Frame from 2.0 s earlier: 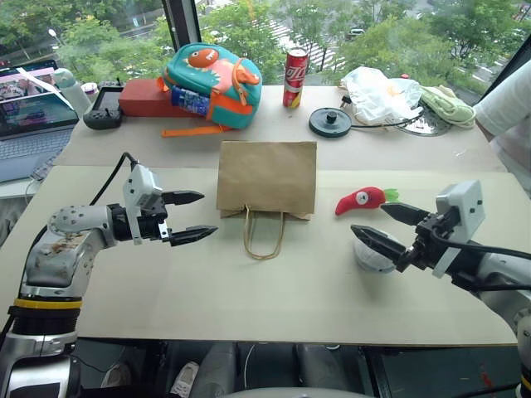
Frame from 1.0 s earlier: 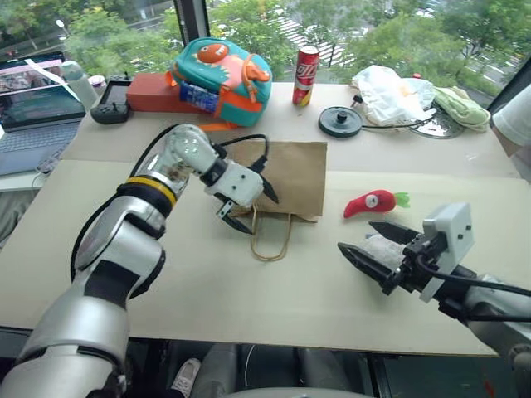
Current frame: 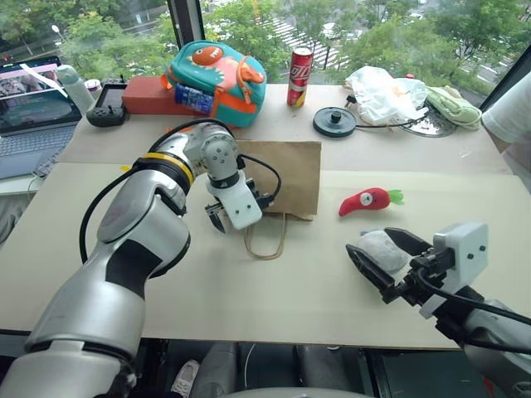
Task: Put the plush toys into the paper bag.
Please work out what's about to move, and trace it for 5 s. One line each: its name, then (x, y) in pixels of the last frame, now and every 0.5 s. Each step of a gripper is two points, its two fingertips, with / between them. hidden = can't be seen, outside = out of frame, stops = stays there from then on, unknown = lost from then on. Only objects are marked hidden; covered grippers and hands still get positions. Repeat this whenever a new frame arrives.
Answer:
brown paper bag: (270, 180) (265, 184) (273, 176) (282, 172) (282, 172) (282, 172) (282, 174) (282, 174) (278, 174) (272, 171) (249, 168)
round grey plush toy: (382, 252) (382, 252) (379, 251) (377, 250) (371, 261) (370, 260) (351, 252) (286, 223) (311, 238) (293, 211) (269, 178)
left gripper: (260, 215)/(225, 233) (251, 216)/(241, 219) (270, 196)/(262, 201) (286, 161)/(285, 170) (285, 162)/(284, 171) (287, 163)/(285, 172) (289, 173)/(290, 182) (293, 177)/(293, 186) (288, 166)/(288, 173) (287, 158)/(285, 165) (284, 157)/(284, 164)
right gripper: (384, 229)/(346, 245) (378, 229)/(341, 245) (377, 221)/(339, 237) (385, 219)/(348, 230) (387, 246)/(355, 258) (380, 248)/(354, 258) (358, 241)/(334, 250) (295, 213)/(271, 221) (318, 230)/(295, 237) (301, 201)/(279, 208) (279, 166)/(259, 172)

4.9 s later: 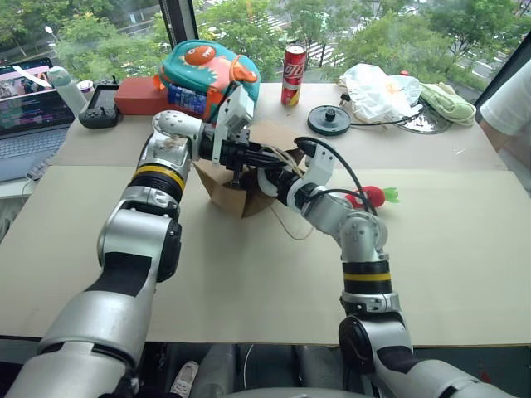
round grey plush toy: (272, 177) (256, 182) (253, 181) (251, 179) hidden (241, 177) (241, 177) (241, 177) (241, 175) stops
red chili plush toy: (365, 198) (354, 194) (356, 194) (357, 195) (358, 195) (360, 196) (360, 198) (348, 199) stops
left gripper: (285, 156)/(284, 163) (284, 159)/(283, 167) (287, 161)/(285, 170) (290, 163)/(288, 172) (289, 162)/(288, 170) (287, 157)/(286, 164) (283, 154)/(283, 162) (282, 153)/(282, 160) (285, 146)/(285, 153) (283, 145)/(283, 152) (278, 148)/(278, 155)
right gripper: (282, 165)/(262, 170) (266, 172)/(246, 179) (267, 174)/(241, 185) (268, 177)/(236, 192) (322, 180)/(289, 194) (373, 181)/(339, 193) (362, 191)/(339, 200) (355, 193)/(343, 200) (344, 192)/(314, 209) (377, 174)/(345, 180) (348, 192)/(332, 201)

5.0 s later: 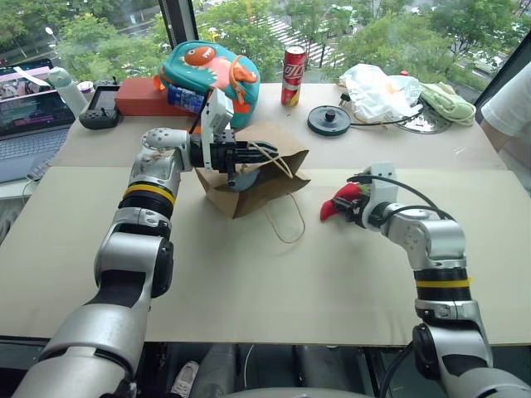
brown paper bag: (252, 170) (252, 170) (252, 170) (237, 163) (237, 163) (238, 165) (238, 166) (238, 168) stops
round grey plush toy: (242, 172) (242, 172) (242, 172) (229, 167) hidden hidden hidden hidden hidden hidden (231, 172)
red chili plush toy: (347, 198) (321, 191) (290, 204) (272, 183) (256, 176) (251, 177) (247, 179) (246, 185) (248, 187) (250, 189) (251, 190)
right gripper: (348, 192)/(332, 201) (321, 185)/(307, 192) (290, 198)/(277, 203) (275, 177)/(264, 183) (256, 168)/(243, 173) (255, 168)/(236, 175) (253, 168)/(229, 177) (249, 175)/(218, 191) (260, 193)/(230, 210) (271, 211)/(241, 229) (266, 225)/(237, 245)

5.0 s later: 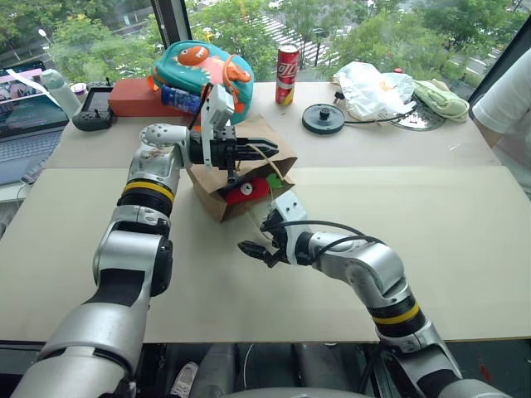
brown paper bag: (241, 169) (241, 169) (244, 170) (254, 177) (264, 183) (276, 184) (285, 190) (289, 192) stops
round grey plush toy: (231, 172) (231, 172) (231, 172) hidden hidden (277, 191) (283, 198) stops
red chili plush toy: (251, 190) (251, 190) (252, 188) (256, 181) (260, 173) (266, 169) (286, 171) (290, 171) stops
left gripper: (279, 145)/(279, 152) (277, 146)/(277, 153) (277, 145)/(277, 152) (279, 140)/(279, 147) (281, 136)/(281, 141) (283, 132)/(283, 138) (286, 124)/(288, 131) (286, 123)/(290, 135) (271, 110)/(282, 124) (251, 164)/(261, 179) (241, 195)/(252, 210)
right gripper: (266, 225)/(237, 245) (265, 225)/(248, 237) (267, 218)/(261, 223) (278, 187)/(273, 192) (289, 155)/(285, 160) (291, 144)/(284, 150) (293, 154)/(275, 166) (312, 137)/(283, 157) (346, 110)/(313, 126) (403, 121)/(370, 136) (386, 201)/(360, 231)

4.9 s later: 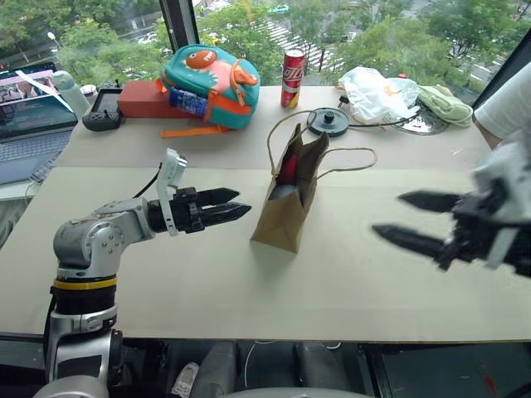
brown paper bag: (290, 192) (298, 192) (282, 190) (279, 191) (278, 190) (280, 190) (285, 184) (298, 163) (270, 247) (276, 244) (277, 237)
round grey plush toy: (285, 200) (293, 201) (274, 196) hidden hidden hidden hidden hidden hidden hidden hidden
left gripper: (241, 193)/(252, 207) (241, 202)/(252, 221) (241, 198)/(253, 222) (242, 196)/(260, 222) (249, 200)/(266, 226) (256, 208)/(261, 211) (255, 198)/(261, 201) (251, 181)/(256, 183) (223, 232)/(229, 239) (231, 227)/(236, 234) (229, 222)/(238, 231)
right gripper: (397, 197)/(371, 227) (341, 218)/(319, 245) (294, 176)/(268, 202) (290, 172)/(262, 197) (285, 167)/(256, 190) (284, 166)/(256, 189) (299, 163)/(270, 184) (357, 192)/(336, 220) (365, 192)/(348, 227) (357, 192)/(339, 229) (354, 193)/(338, 229)

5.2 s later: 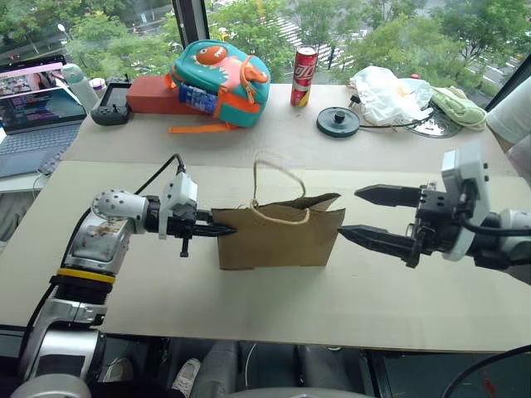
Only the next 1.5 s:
left gripper: (229, 220)/(238, 231) (219, 205)/(225, 232) (199, 199)/(203, 219) (173, 192)/(187, 203)
right gripper: (353, 193)/(337, 230) (353, 195)/(335, 230) (360, 195)/(340, 227) (392, 183)/(360, 203)

